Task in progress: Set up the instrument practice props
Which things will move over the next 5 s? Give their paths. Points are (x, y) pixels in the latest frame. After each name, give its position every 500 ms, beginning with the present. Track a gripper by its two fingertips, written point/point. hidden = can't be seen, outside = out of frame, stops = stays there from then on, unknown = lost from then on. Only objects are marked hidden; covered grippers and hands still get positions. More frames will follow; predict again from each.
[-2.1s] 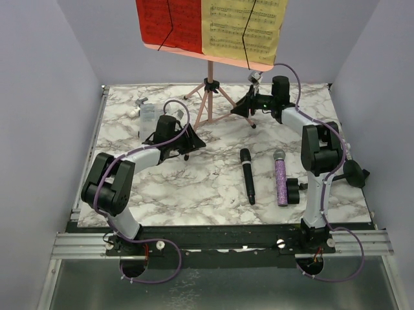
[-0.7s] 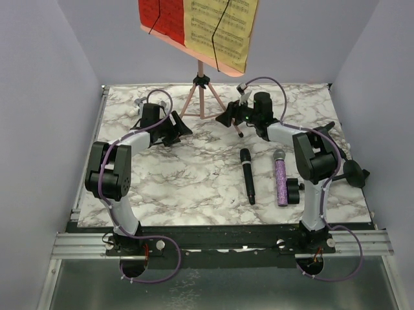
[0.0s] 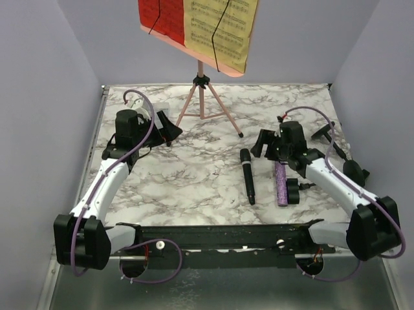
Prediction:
black mic stand with ring holder: (326, 181) (326, 181) (326, 181) (324, 179) (312, 171) (285, 160) (255, 152) (219, 167) (211, 153) stops
robot's left gripper: (164, 135)/(181, 130) (168, 147)/(184, 144) (171, 148)/(186, 146) (173, 148)/(188, 147) (173, 148)/(189, 147) (174, 149)/(190, 147) (192, 145)/(200, 154) (185, 145)/(195, 154) (177, 140)/(190, 145) (192, 154)/(203, 152) (194, 161)/(213, 155)
robot's right gripper: (252, 149)/(270, 152) (276, 155)/(297, 164) (327, 154)/(337, 171) (322, 172)/(326, 182) (323, 173)/(324, 178) (320, 144)/(322, 148) (251, 144)/(252, 148) (214, 161)/(214, 167) (206, 149)/(206, 155) stops

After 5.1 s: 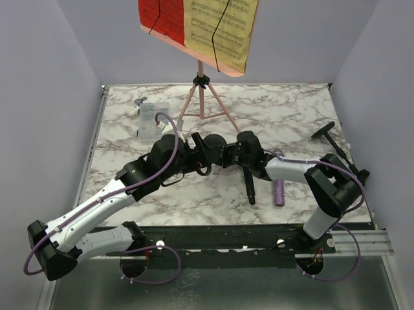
black microphone: (248, 176) (248, 176) (248, 176) (248, 176) (248, 176) (248, 176) (248, 176) (248, 176) (248, 176) (250, 172) (261, 139)
black mic stand with ring holder: (210, 152) (212, 154) (208, 154) (207, 157) (208, 162) (214, 170) stops
robot's left gripper: (198, 160)/(217, 155) (199, 156)/(206, 153) (194, 156)/(201, 153) (192, 156)/(199, 153) (178, 148)/(200, 142) (166, 149)/(188, 148) (169, 155)/(192, 156) (161, 154)/(185, 155) (154, 167)/(177, 168) stops
robot's right gripper: (204, 150)/(204, 155) (210, 141)/(211, 159) (218, 164)/(233, 153) (195, 162)/(203, 142) (198, 154)/(201, 150) (208, 175)/(207, 170) (213, 172)/(217, 154) (238, 163)/(257, 162) (241, 156)/(261, 157) (241, 159)/(251, 159) (265, 113)/(275, 110)

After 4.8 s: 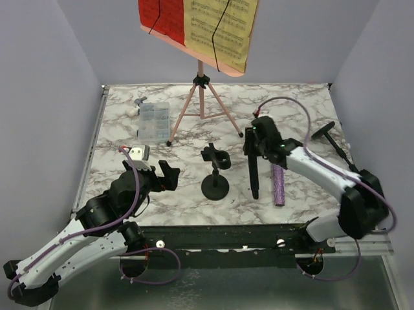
black microphone: (252, 167) (272, 107) (227, 128) (219, 132) (220, 146) (228, 150) (235, 148) (236, 147) (237, 148) stops
black mic stand with ring holder: (215, 172) (215, 172) (215, 172) (215, 172) (217, 176) (220, 176) (223, 176) stops
robot's left gripper: (155, 167)/(179, 169) (155, 167)/(179, 169) (155, 167)/(179, 169) (156, 167)/(179, 169) (164, 168)/(186, 173) (200, 166)/(216, 184) (205, 150)/(216, 173) (222, 150)/(222, 173) (232, 152)/(230, 175) (234, 159)/(233, 164) (232, 158)/(231, 166)
robot's right gripper: (246, 148)/(256, 147) (263, 94)/(272, 82) (219, 121)/(219, 107) (210, 127)/(209, 113) (208, 143)/(207, 130) (223, 151)/(220, 138) (228, 143)/(222, 134) (230, 144)/(224, 136) (231, 146)/(225, 136) (233, 148)/(227, 138) (224, 154)/(222, 142)

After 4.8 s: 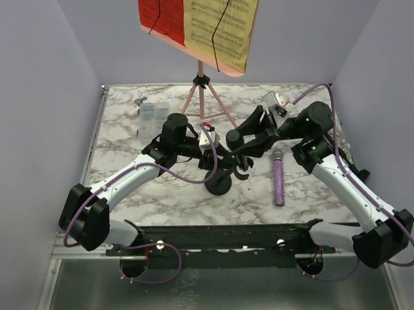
black microphone: (239, 150) (237, 153) (236, 155) (235, 155) (235, 155) (232, 148) (221, 134) (215, 134) (206, 131) (175, 117) (113, 97)
black mic stand with ring holder: (226, 174) (225, 176) (223, 177) (222, 178) (221, 179) (218, 174) (212, 166) (212, 170) (206, 168) (179, 154) (127, 135)
robot's left gripper: (232, 158)/(231, 166) (231, 158)/(231, 168) (229, 153)/(230, 173) (233, 155)/(232, 176) (233, 163)/(232, 175) (228, 157)/(230, 170) (217, 144)/(224, 154) (214, 144)/(222, 154) (210, 142)/(218, 152) (175, 125)/(188, 131) (106, 116)/(120, 111)
robot's right gripper: (231, 149)/(227, 136) (224, 156)/(225, 144) (228, 152)/(231, 140) (228, 152)/(232, 139) (247, 153)/(260, 140) (252, 176)/(268, 171) (213, 189)/(225, 177) (206, 182)/(217, 173) (205, 181)/(220, 167) (221, 179)/(236, 165) (231, 182)/(246, 169)

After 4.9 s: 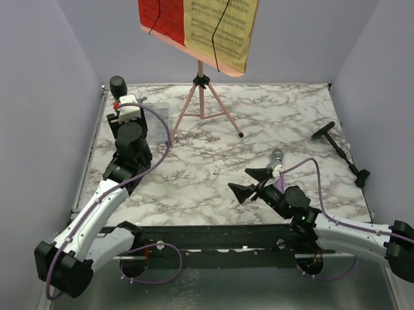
black microphone: (121, 99) (81, 89) (85, 86) (91, 84) (96, 83) stops
black mic stand with ring holder: (132, 137) (108, 125) (111, 122) (114, 120) (117, 120) stops
black mic stand with small clip: (340, 153) (340, 153) (340, 153) (340, 153) (340, 153) (340, 153) (340, 153) (340, 153) (340, 153) (340, 153) (313, 158)
robot's left gripper: (117, 116)/(132, 112) (82, 106)/(93, 96) (90, 97)/(101, 89) (93, 98)/(103, 90) (87, 99)/(106, 84) (107, 129)/(122, 111) (169, 145)/(180, 135) (218, 137)/(230, 138) (214, 149)/(228, 153) (212, 148)/(227, 154) (208, 147)/(224, 153)
robot's right gripper: (229, 182)/(245, 169) (236, 184)/(252, 171) (240, 183)/(256, 172) (240, 183)/(256, 171) (241, 180)/(256, 168) (237, 177)/(255, 168) (273, 147)/(294, 153) (289, 145)/(306, 157) (325, 110)/(335, 126) (327, 128)/(329, 130) (308, 123)/(311, 124)

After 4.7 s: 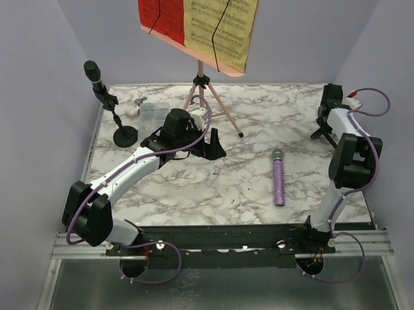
black mic stand with small clip: (340, 153) (294, 161) (248, 168) (204, 175) (205, 171) (206, 167) (206, 165) (205, 169) (203, 172) stops
robot's left gripper: (210, 148)/(226, 154) (202, 142)/(219, 148) (176, 144)/(191, 137) (183, 154)/(193, 140) (191, 146)/(200, 132) (200, 144)/(206, 137) (201, 131)/(207, 128) (205, 137)/(212, 142) (198, 150)/(210, 161) (188, 157)/(199, 152) (185, 161)/(199, 158)
robot's right gripper: (325, 128)/(328, 130) (291, 119)/(295, 119) (222, 179)/(222, 175) (208, 203)/(208, 199) (207, 202)/(207, 198) (207, 202)/(207, 198) (208, 196)/(209, 184) (208, 185)/(222, 165) (214, 190)/(230, 178) (222, 190)/(239, 179) (236, 174)/(253, 170)

